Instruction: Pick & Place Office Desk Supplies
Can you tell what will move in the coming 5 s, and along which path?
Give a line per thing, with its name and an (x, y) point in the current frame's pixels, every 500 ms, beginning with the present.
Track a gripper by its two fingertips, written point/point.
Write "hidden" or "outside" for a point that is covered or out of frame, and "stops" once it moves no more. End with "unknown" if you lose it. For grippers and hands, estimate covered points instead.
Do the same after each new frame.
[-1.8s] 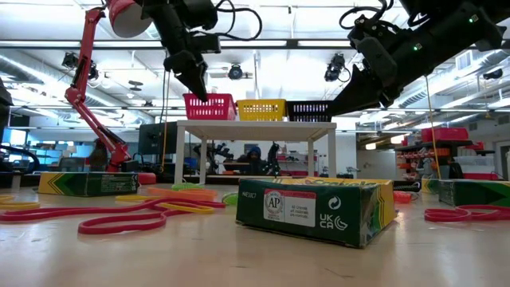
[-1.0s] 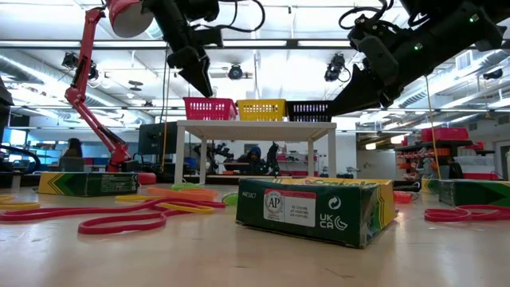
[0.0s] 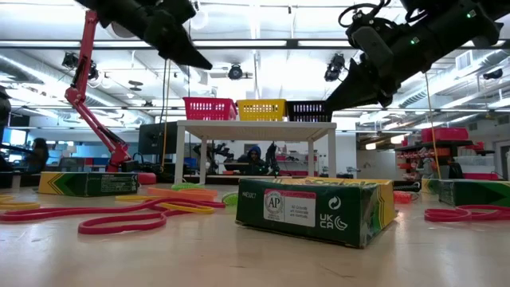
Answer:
robot's left gripper: (212, 66)/(212, 66) (248, 73)/(247, 72) (255, 96)/(254, 99) (255, 97)/(255, 98) (254, 95)/(254, 95) (255, 93)/(254, 94) (252, 97)/(252, 99) (254, 102)/(253, 104) stops

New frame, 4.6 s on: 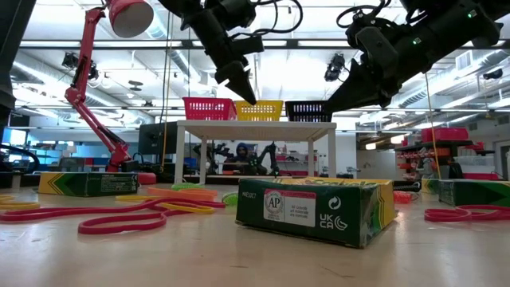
robot's left gripper: (254, 102)/(254, 103) (254, 99)/(254, 102) (255, 46)/(255, 45) (248, 30)/(247, 29) (234, 36)/(233, 35) (234, 36)/(233, 36) (234, 36)/(233, 36) (234, 36)/(234, 36) (234, 36)/(234, 36) (232, 58)/(232, 57) (222, 106)/(222, 103)
robot's right gripper: (324, 110)/(324, 110) (323, 109)/(324, 110) (322, 100)/(322, 101) (350, 108)/(350, 108) (335, 123)/(335, 123) (330, 121)/(330, 122) (323, 122)/(324, 122) (321, 117)/(321, 117) (336, 101)/(336, 101) (337, 72)/(337, 72) (348, 73)/(348, 73)

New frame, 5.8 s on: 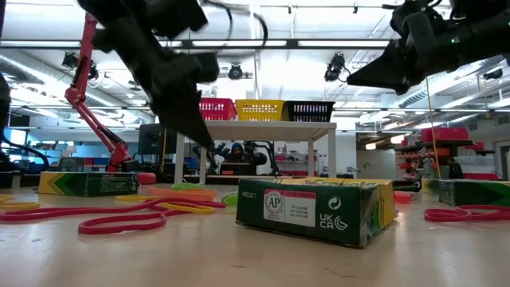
green spiral hair tie: (188, 187) (188, 187) (186, 186) (190, 185) (203, 187) (216, 189) (221, 190) (219, 190) (228, 153) (243, 90) (259, 40)
orange rubber band: (196, 192) (193, 190) (179, 180) (171, 178) (189, 183) (206, 188) (214, 192) stops
robot's left gripper: (209, 149)/(209, 149) (194, 178)/(195, 179) (184, 192)/(185, 195) (192, 170)/(192, 170) (213, 159)/(214, 159) (221, 166)/(223, 165) (221, 160)/(220, 158) (217, 188)/(216, 191) (215, 187)/(215, 187) (234, 103)/(234, 103) (258, 32)/(258, 31)

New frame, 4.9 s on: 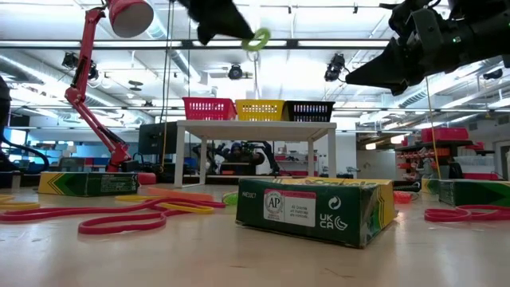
green spiral hair tie: (256, 40) (269, 41) (269, 88) hidden hidden hidden hidden hidden hidden hidden hidden
robot's left gripper: (253, 37)/(253, 36) (266, 41)/(266, 40) (266, 86)/(266, 86) (265, 105)/(265, 105) (261, 105)/(264, 105) (283, 53)/(283, 53) (298, 45)/(298, 45) (252, 108)/(253, 107) (234, 161)/(235, 158) (234, 181)/(235, 184) (227, 198)/(226, 199)
robot's right gripper: (346, 79)/(346, 79) (346, 79)/(346, 79) (346, 79)/(346, 79) (346, 79)/(346, 79) (346, 79)/(346, 79) (346, 79)/(346, 79) (346, 77)/(346, 77) (347, 78)/(347, 78) (343, 90)/(343, 90) stops

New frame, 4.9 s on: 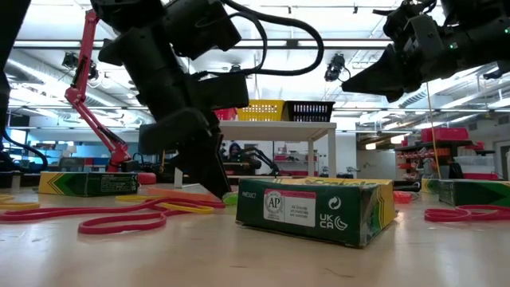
orange rubber band: (214, 193) (214, 193) (211, 194) (222, 101) (215, 80) (208, 82) hidden hidden hidden hidden hidden
robot's left gripper: (227, 198)/(227, 200) (234, 175)/(234, 176) (227, 196)/(227, 198) (236, 107)/(236, 107) (220, 58)/(220, 58) (216, 92)/(216, 92) (218, 108)/(220, 108) (218, 75)/(221, 73) (242, 23)/(242, 22) (233, 36)/(233, 35) (238, 41)/(238, 40)
robot's right gripper: (343, 86)/(342, 87) (343, 86)/(342, 87) (343, 87)/(343, 87) (343, 86)/(343, 87) (342, 85)/(342, 86) (341, 81)/(341, 82) (341, 81)/(341, 82) (341, 82)/(341, 83) (342, 83)/(341, 83) (357, 136)/(357, 136) (442, 161)/(443, 161)

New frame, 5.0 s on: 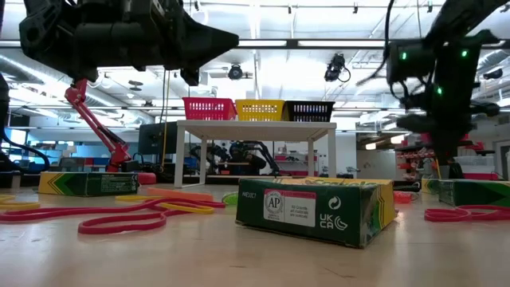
green and yellow crayon box: (446, 187) (446, 187) (422, 187) (418, 187) (418, 187) (418, 187) (430, 178) (439, 173) (435, 173) (420, 173) (396, 177)
robot's left gripper: (238, 41)/(238, 40) (238, 42)/(238, 41) (238, 42)/(238, 41) (238, 45)/(238, 44) (236, 49)/(236, 48) (235, 53)/(235, 52) (235, 53)/(235, 52) (235, 53)/(235, 52) (235, 53)/(235, 52) (236, 48)/(236, 47) (239, 60)/(238, 50)
robot's right gripper: (442, 161)/(443, 161) (454, 182)/(455, 182) (415, 164)/(415, 164) (418, 169)/(435, 166) (392, 169)/(428, 171) (397, 178)/(439, 177) (399, 182)/(443, 181) (402, 188)/(446, 187) (414, 190)/(441, 190) (413, 180)/(424, 180) (376, 135)/(382, 138)

